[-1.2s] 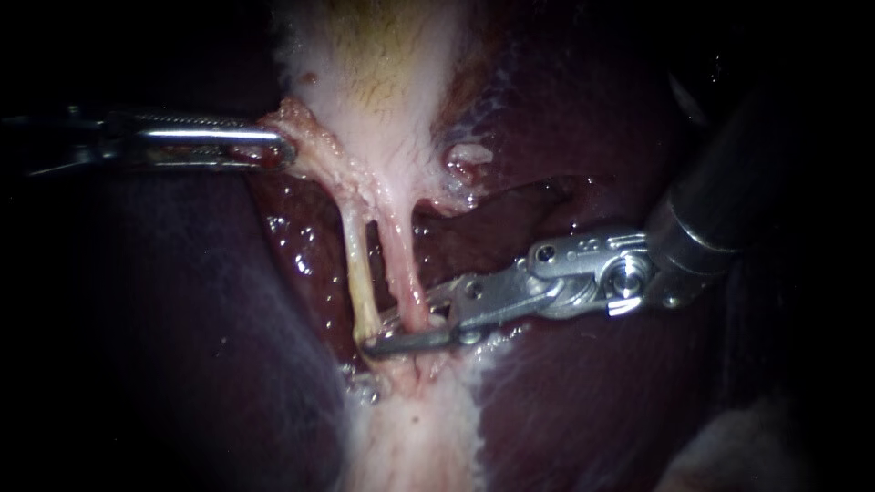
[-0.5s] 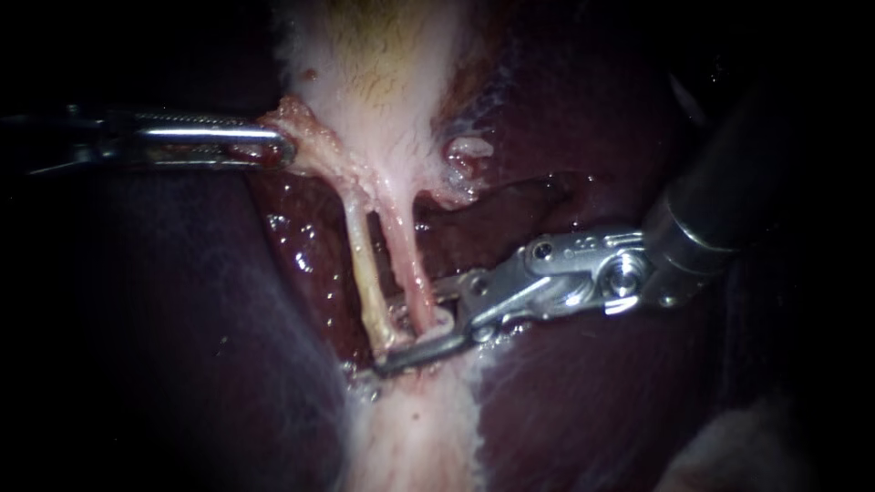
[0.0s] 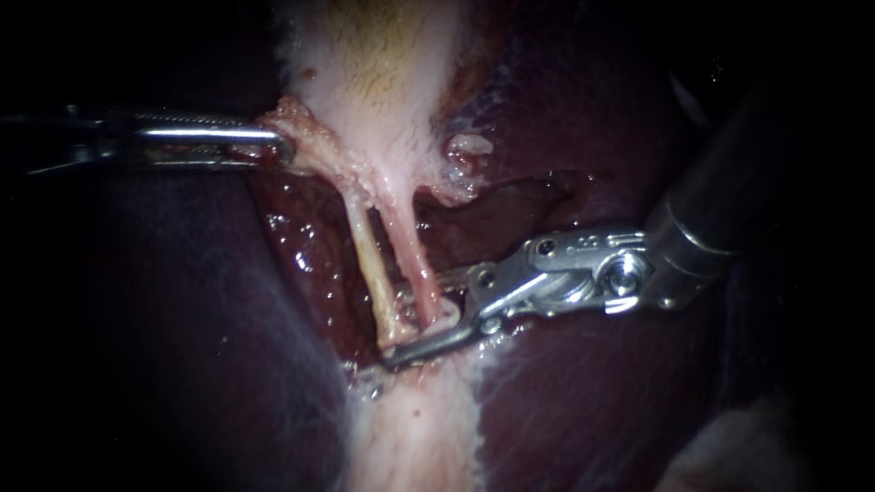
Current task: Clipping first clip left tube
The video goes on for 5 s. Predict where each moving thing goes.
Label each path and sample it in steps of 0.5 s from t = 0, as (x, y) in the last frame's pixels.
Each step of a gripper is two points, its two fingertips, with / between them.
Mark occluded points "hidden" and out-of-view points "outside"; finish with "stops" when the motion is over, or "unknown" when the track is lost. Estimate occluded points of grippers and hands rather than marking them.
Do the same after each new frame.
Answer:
white surgical clip: (427, 317) (459, 302) (483, 292) (468, 302) (454, 313) (441, 308) (428, 304) (406, 309) (385, 319) (377, 351) (363, 388)
yellowish tube: (372, 272) (372, 271) (372, 271) (372, 271) (372, 271) (369, 270) (366, 268) (364, 266) (364, 267) (363, 280) (353, 294)
right gripper: (399, 288)/(386, 361) (424, 274)/(419, 345) (441, 264)/(442, 334) (426, 274)/(424, 346) (410, 284)/(406, 357) (403, 283)/(396, 350) (396, 279)/(386, 344) (374, 284)/(364, 348) (350, 296)/(342, 357) (339, 329)/(337, 392) (315, 365)/(324, 436)

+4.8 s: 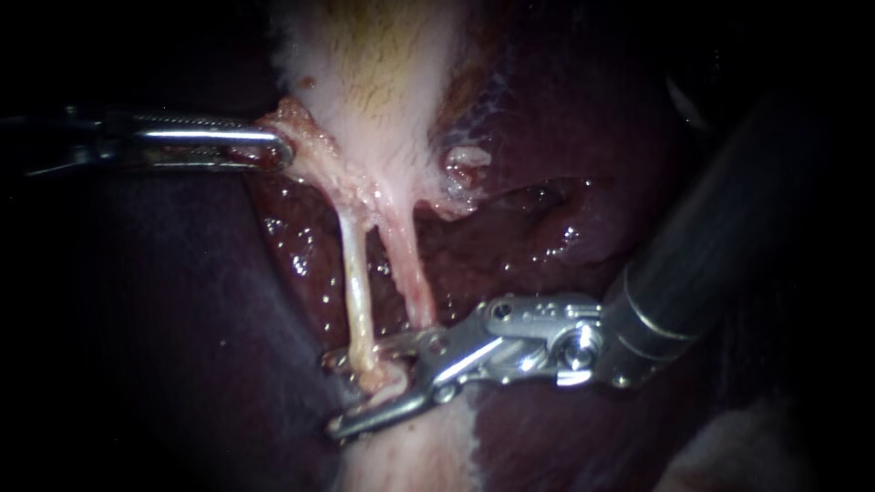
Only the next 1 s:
right gripper: (324, 362)/(331, 432) (302, 369)/(313, 441) (310, 370)/(319, 424)

